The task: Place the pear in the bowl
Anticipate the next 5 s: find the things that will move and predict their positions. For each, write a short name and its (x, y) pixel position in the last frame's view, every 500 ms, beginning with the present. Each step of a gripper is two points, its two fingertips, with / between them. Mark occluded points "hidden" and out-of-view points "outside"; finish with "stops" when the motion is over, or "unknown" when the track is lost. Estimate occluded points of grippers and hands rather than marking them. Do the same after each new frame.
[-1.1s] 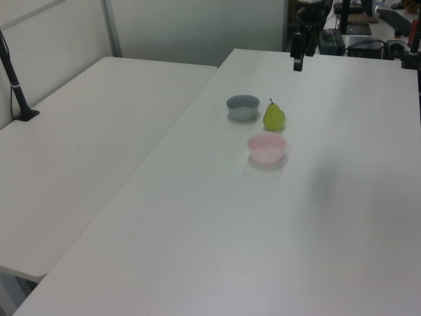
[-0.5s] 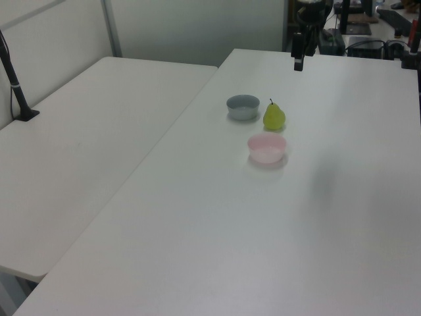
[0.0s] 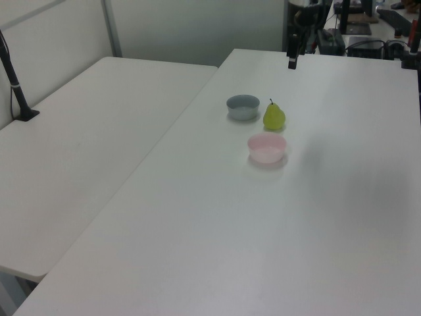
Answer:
green pear: (274, 117) (274, 117) (274, 117) (273, 117) (272, 108) (276, 97) (272, 125) (268, 137) (268, 142) stops
gripper: (301, 55)/(292, 68) (291, 76)/(282, 89) (281, 105)/(274, 119) (278, 114)/(271, 126) (276, 105)/(269, 117) (280, 90)/(273, 103) (277, 121)/(270, 135) (271, 132)/(264, 146) (271, 128)/(262, 144) (284, 94)/(273, 109) (310, 58)/(299, 71)

